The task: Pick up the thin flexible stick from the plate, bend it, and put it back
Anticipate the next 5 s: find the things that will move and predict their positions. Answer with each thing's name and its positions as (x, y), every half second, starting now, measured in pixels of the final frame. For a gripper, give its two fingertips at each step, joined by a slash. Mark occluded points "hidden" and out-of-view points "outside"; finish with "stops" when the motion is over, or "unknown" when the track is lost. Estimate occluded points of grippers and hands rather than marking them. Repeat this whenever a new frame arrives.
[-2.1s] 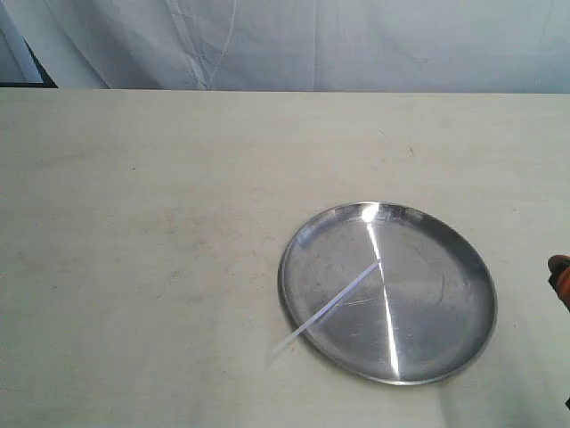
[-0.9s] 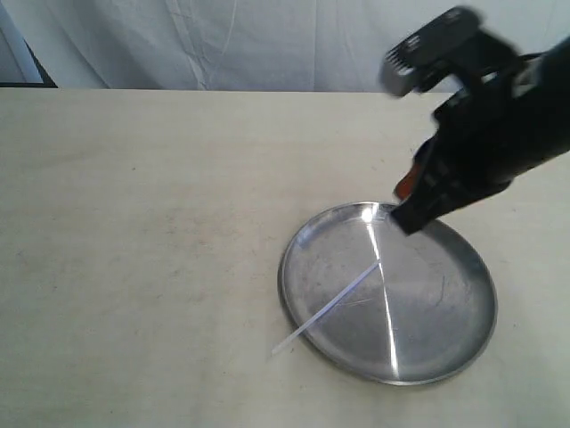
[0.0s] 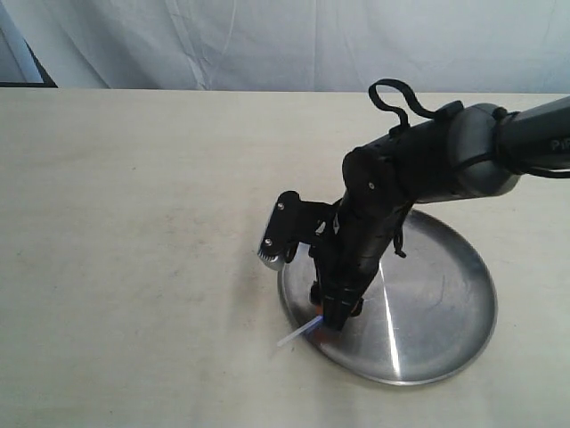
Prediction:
thin pale blue flexible stick: (330, 301) (328, 289) (339, 291) (339, 292) (343, 290) (345, 275) (348, 261) (357, 249) (391, 243) (426, 238) (404, 233)
robot's right gripper: (328, 316)/(338, 274) (334, 293)/(335, 289) (349, 281)/(349, 281) (347, 284)/(349, 284) (317, 322)/(362, 309) (350, 344)/(362, 340) (359, 329)/(362, 328) (373, 266)/(376, 264) (436, 311)/(440, 309) (456, 332)/(459, 329) (432, 333)/(435, 331)

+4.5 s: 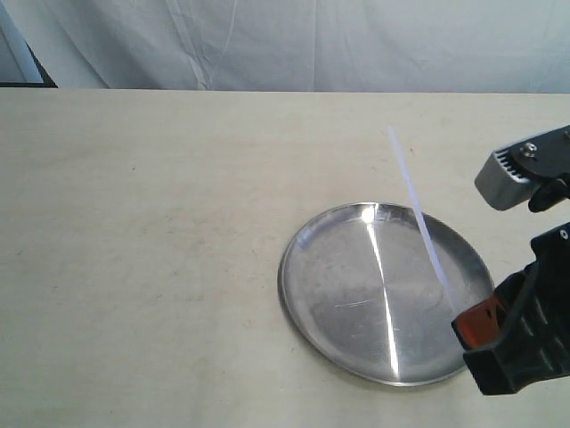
thin pale blue flexible stick: (426, 238) (404, 233) (382, 228) (343, 202) (288, 204) (271, 196) (266, 188) (262, 182) (262, 183) (274, 192) (337, 198)
robot's left gripper: outside outside (112, 102)/(112, 102) (133, 104)/(133, 104) (236, 119)/(240, 107) (247, 131)/(263, 89) (303, 138)/(320, 120) (313, 115)/(314, 114) (315, 110)/(316, 109) (319, 133)/(321, 133) (398, 132)/(400, 131)
robot's right gripper: (456, 332)/(459, 329) (432, 333)/(435, 331) (388, 330)/(391, 328) (341, 288)/(344, 287) (277, 290)/(280, 289) (272, 279)/(275, 278) (262, 294)/(265, 293) (258, 260)/(273, 256) (232, 268)/(283, 263) (224, 268)/(228, 267) (309, 301)/(313, 299)

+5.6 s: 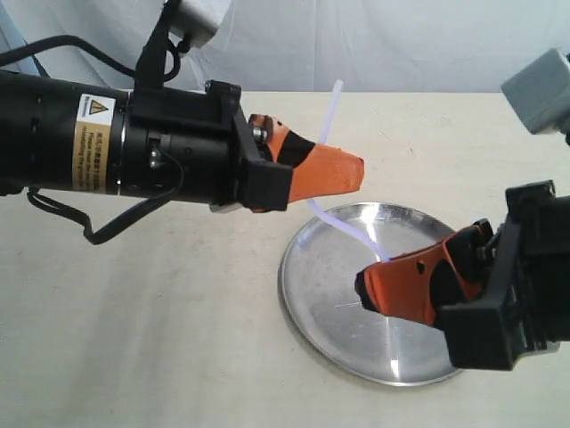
thin pale blue flexible stick: (347, 229) (355, 201) (353, 226) (366, 213) (379, 199) (388, 189) (383, 189) (399, 182) (408, 180) (408, 184) (421, 185)
robot's left gripper: (369, 179)/(370, 179) (414, 138)/(416, 138) (379, 117)/(413, 115) (390, 128)/(392, 128) (422, 99)/(424, 99) (388, 151)/(390, 152) (442, 107)/(444, 107) (389, 145)/(391, 146) (409, 78)/(411, 79) (406, 76)/(408, 76) (406, 63)/(408, 64)
robot's right gripper: (355, 285)/(359, 282) (344, 285)/(348, 283) (343, 325)/(347, 322) (386, 295)/(391, 292) (326, 314)/(330, 311) (390, 214)/(394, 213) (379, 260)/(383, 259) (384, 196)/(388, 194) (360, 295)/(363, 291) (363, 311)/(400, 273) (394, 312)/(413, 289)

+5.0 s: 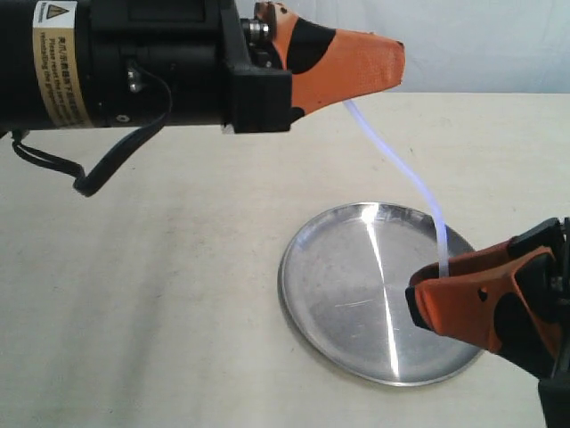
thin pale blue flexible stick: (421, 185) (427, 183) (433, 164) (424, 143) (389, 145) (426, 170) (410, 186) (406, 194) (416, 198) (425, 207) (393, 255)
robot's left gripper: (406, 63)/(408, 64) (401, 66)/(403, 67) (388, 96)/(390, 97) (426, 72)/(428, 73) (367, 127)/(368, 128) (415, 90)/(417, 90) (413, 65)/(415, 65) (395, 61)/(417, 70) (336, 16)/(398, 40) outside outside
robot's right gripper: (394, 312)/(413, 289) (392, 306)/(395, 303) (417, 249)/(420, 246) (405, 299)/(407, 297) (362, 230)/(364, 227) (406, 288)/(409, 287) (357, 322)/(359, 320) (363, 331)/(366, 328) (394, 328)/(396, 326) (443, 311)/(445, 309) (430, 341)/(432, 339)

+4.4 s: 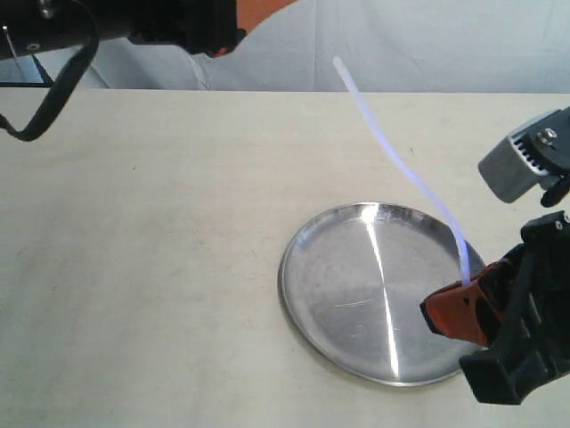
thin pale blue flexible stick: (432, 197) (400, 246) (367, 294) (361, 305) stops
robot's right gripper: (418, 318)/(421, 316) (446, 340)/(448, 339) (393, 336)/(424, 310) (427, 277)/(428, 276) (438, 223)/(438, 223) (555, 181)/(556, 181) outside outside stops

